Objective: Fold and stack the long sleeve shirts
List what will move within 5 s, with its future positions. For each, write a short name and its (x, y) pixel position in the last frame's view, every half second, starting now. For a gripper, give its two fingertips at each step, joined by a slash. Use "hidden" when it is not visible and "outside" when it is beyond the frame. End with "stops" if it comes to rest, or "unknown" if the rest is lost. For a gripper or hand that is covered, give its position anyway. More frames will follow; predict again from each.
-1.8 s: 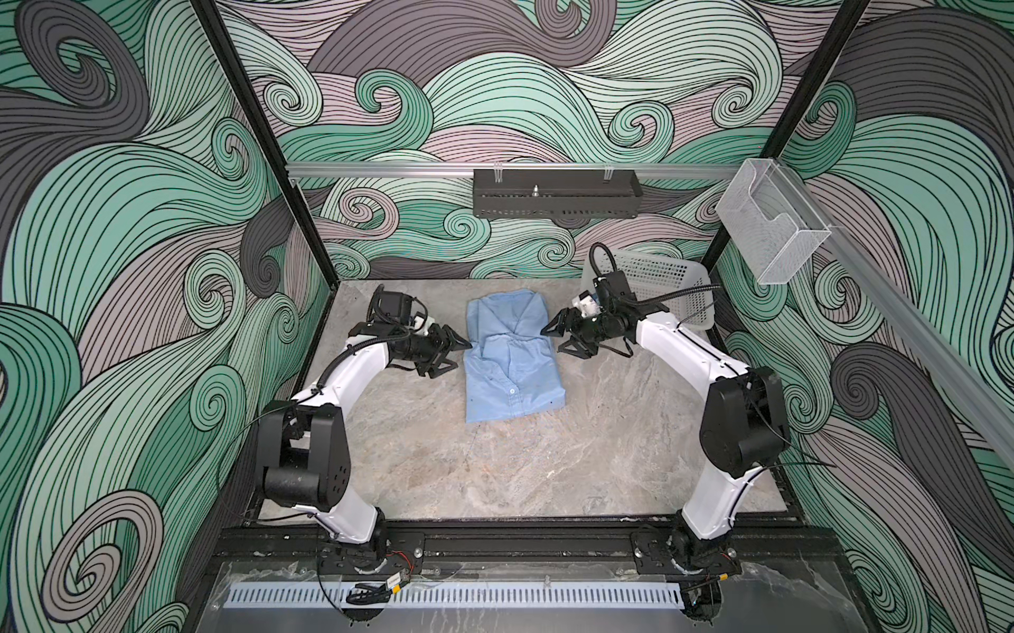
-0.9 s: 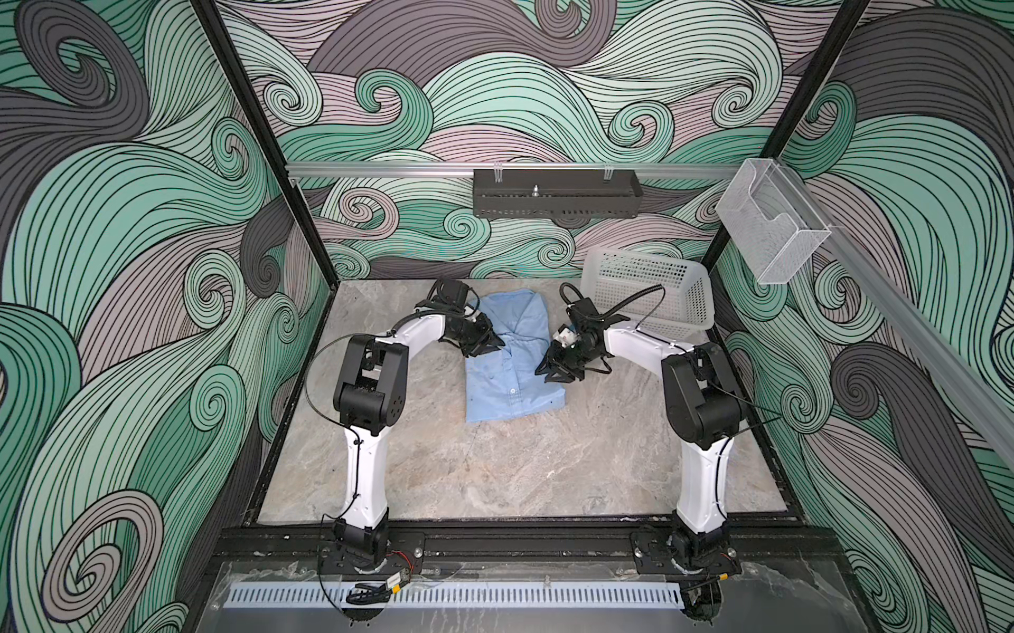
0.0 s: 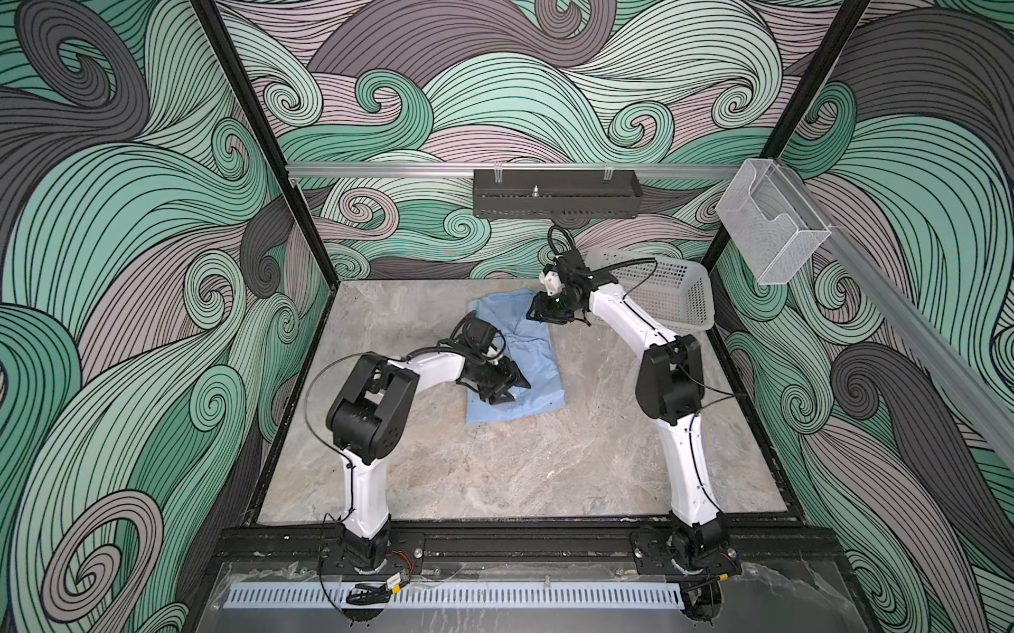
light blue long sleeve shirt: (512, 358) (515, 359) (502, 378) (514, 390) (514, 392) (516, 402) (526, 410) stops
left gripper: (513, 400)/(531, 386) (515, 406)/(531, 394) (454, 407)/(475, 396) (465, 395)/(487, 384) (458, 445)/(482, 436) (433, 452)/(459, 443) (428, 424)/(454, 413) (441, 422)/(460, 411) (442, 420)/(462, 408) stops
right gripper: (526, 316)/(537, 321) (529, 334)/(540, 339) (532, 381)/(548, 386) (532, 356)/(551, 363) (550, 372)/(566, 377) (564, 396)/(580, 401) (571, 419)/(589, 425) (563, 403)/(578, 411) (527, 401)/(541, 408) (523, 408)/(534, 414) (521, 408)/(532, 413)

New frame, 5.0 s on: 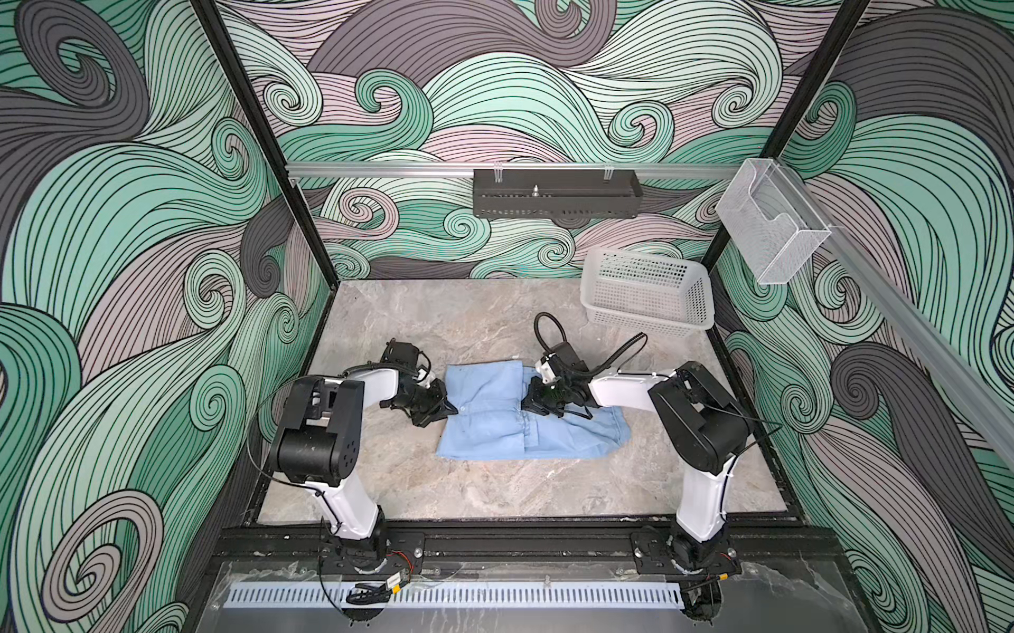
light blue long sleeve shirt: (528, 413) (509, 415) (521, 416) (526, 415) (528, 415) (527, 413) (531, 411) (534, 411) (539, 411) (545, 411) (549, 411)
left gripper: (447, 416)/(458, 411) (459, 402)/(466, 397) (485, 411)/(491, 407) (487, 413)/(494, 408) (488, 413)/(494, 408) (490, 405)/(496, 400) (510, 402)/(517, 398) (521, 404)/(527, 401) (539, 403)/(545, 399) (561, 402)/(567, 398) (569, 401)/(575, 397)
right gripper: (521, 408)/(532, 413) (496, 410)/(507, 416) (496, 411)/(507, 418) (514, 404)/(526, 411) (556, 400)/(570, 409) (580, 404)/(593, 411) stops

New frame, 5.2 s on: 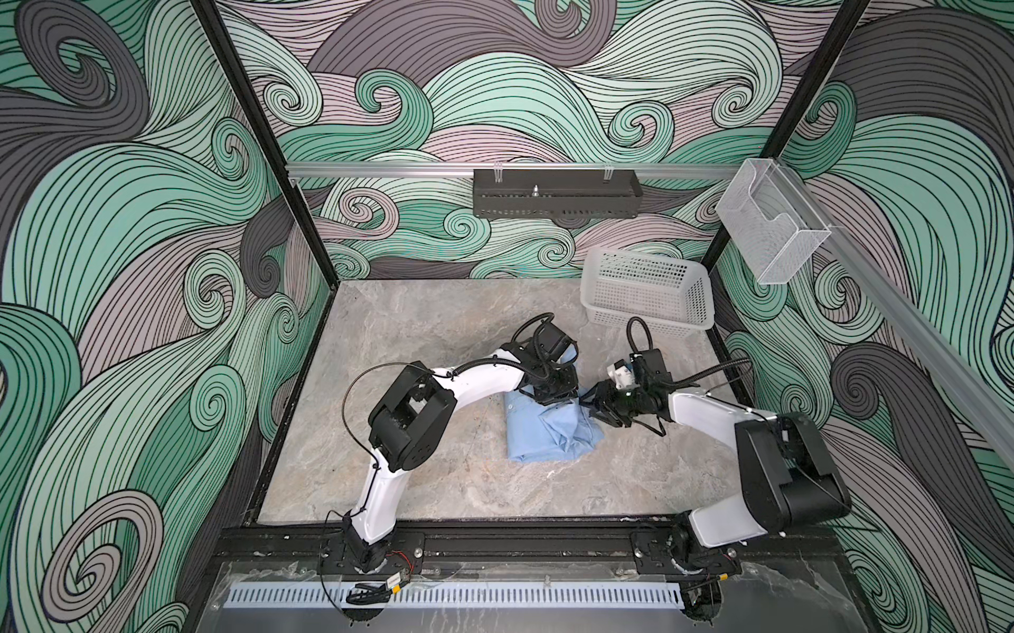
light blue long sleeve shirt: (550, 411) (553, 411) (556, 411) (557, 410) (558, 408) (564, 409) (563, 412) (530, 409) (511, 403) stops
left gripper: (570, 400)/(577, 397) (575, 403)/(582, 399) (574, 406)/(583, 401) (541, 413)/(555, 405) (509, 419)/(528, 408) (522, 410)/(540, 400) (537, 414)/(556, 405) (515, 415)/(533, 404) (487, 408)/(506, 398) (478, 439)/(496, 430) (480, 425)/(498, 415)
right gripper: (578, 400)/(591, 413) (583, 407)/(594, 417) (586, 413)/(596, 421) (582, 415)/(599, 424) (578, 416)/(602, 427) (594, 424)/(614, 435) (594, 428)/(611, 436) (562, 422)/(576, 429) (538, 414)/(555, 420) (535, 420)/(552, 426) (524, 386)/(541, 393)

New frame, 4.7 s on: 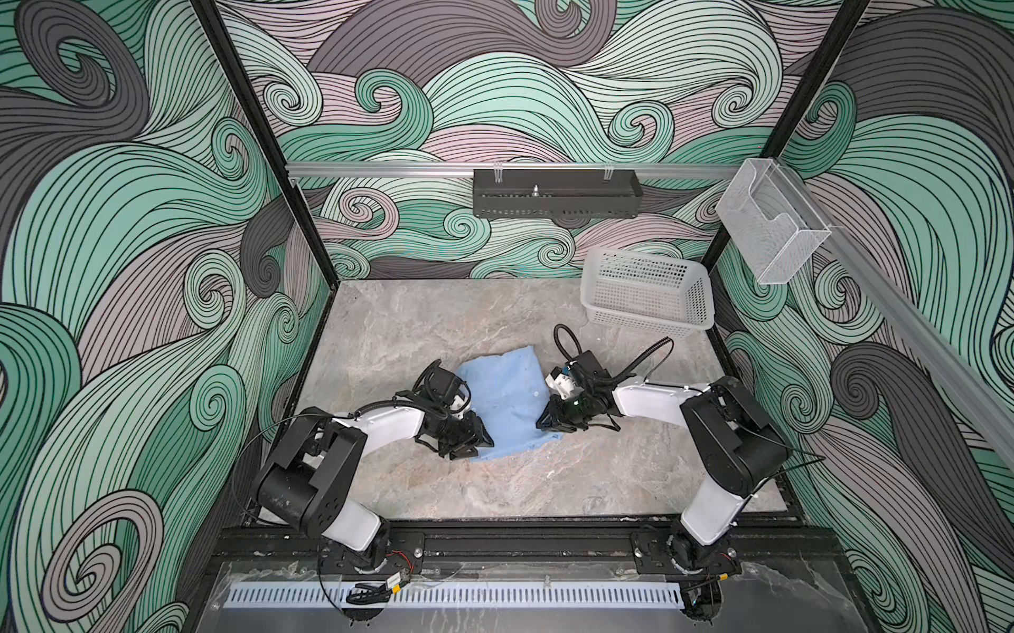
light blue long sleeve shirt: (507, 404) (509, 405) (510, 406) (510, 405) (509, 407) (500, 404) (499, 404) (493, 390) (498, 385) (538, 393) (553, 400)
left gripper: (477, 454)/(494, 445) (481, 410)/(500, 400) (482, 408)/(499, 401) (489, 425)/(504, 416) (519, 442)/(532, 427) (536, 467)/(530, 454) (540, 476)/(529, 460) (534, 467)/(524, 452) (535, 450)/(528, 439) (550, 423)/(551, 416) (560, 411)/(564, 406)
right gripper: (535, 424)/(551, 430) (518, 366)/(536, 374) (517, 362)/(532, 369) (522, 342)/(537, 351) (563, 305)/(576, 320) (611, 341)/(624, 361) (613, 348)/(627, 368) (612, 348)/(627, 369) stops

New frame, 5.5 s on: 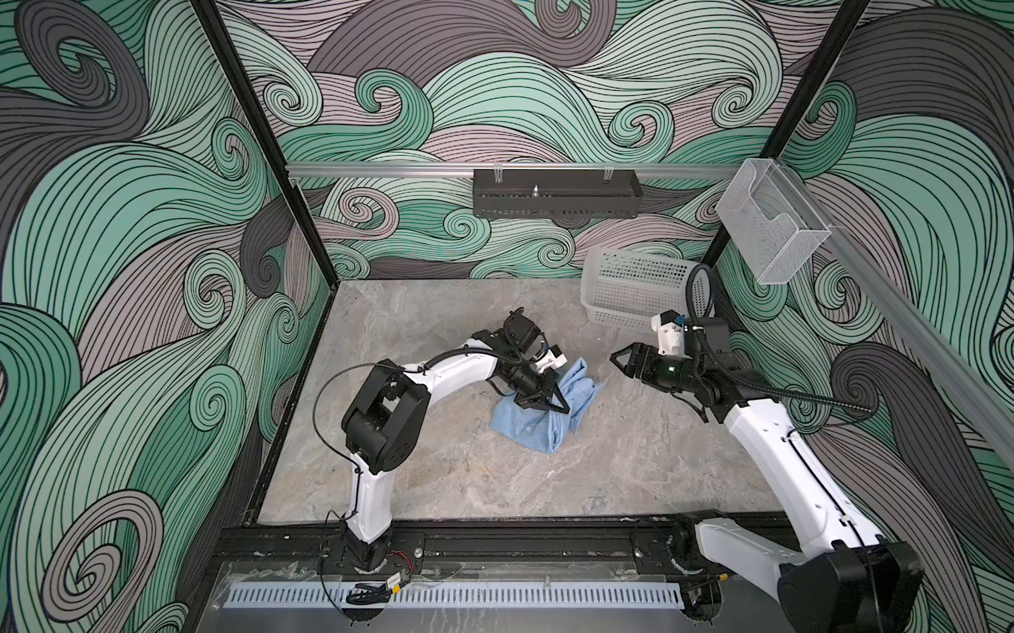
light blue long sleeve shirt: (547, 407) (534, 386) (535, 397) (567, 397) (592, 406) (558, 417) (551, 419) (551, 419) (551, 419) (550, 415) (543, 410)
left gripper: (564, 413)/(569, 408) (523, 389)/(528, 385) (532, 394)/(537, 389) (564, 386)/(568, 382) (549, 393)/(556, 388) (506, 403)/(520, 397) (500, 404)/(516, 399) (504, 396)/(517, 392) (507, 393)/(515, 390) (501, 386)/(507, 383) (486, 389)/(494, 386)
right gripper: (610, 356)/(626, 375) (610, 356)/(627, 377) (610, 356)/(627, 377) (613, 353)/(629, 373) (611, 360)/(627, 379) (601, 390)/(618, 405) (593, 406)/(614, 417) (593, 403)/(608, 412) (595, 402)/(605, 409) (594, 391)/(604, 397) (585, 389)/(594, 394)

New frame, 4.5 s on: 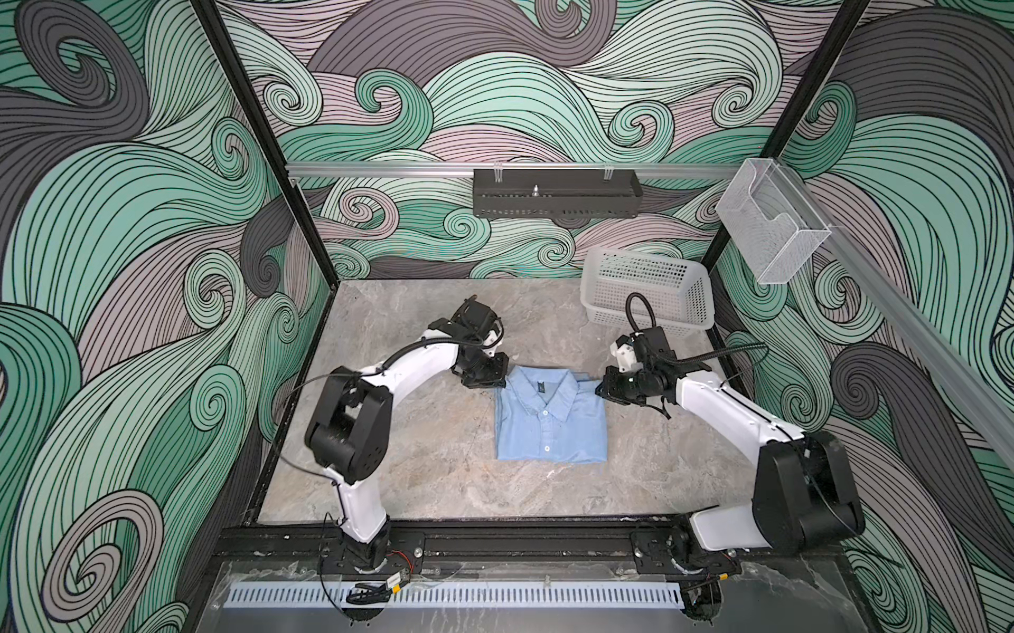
light blue long sleeve shirt: (550, 415) (543, 410) (543, 410) (543, 410) (491, 375) (437, 349) (410, 328) (395, 316) stops
left gripper: (501, 386)/(507, 383) (486, 389)/(494, 386) (480, 381)/(496, 378) (512, 438)/(556, 443) (464, 396)/(505, 400) (407, 366)/(444, 370) (388, 344)/(417, 347) (376, 336)/(402, 339) (370, 346)/(398, 347) (366, 368)/(394, 368) (370, 374)/(398, 374)
right gripper: (594, 391)/(604, 397) (585, 389)/(594, 394) (591, 367)/(604, 381) (597, 385)/(607, 399) (597, 385)/(607, 399) (592, 385)/(604, 397) (587, 386)/(602, 398) (596, 385)/(610, 398) (619, 373)/(630, 396) (630, 377)/(636, 402) (629, 367)/(637, 392)

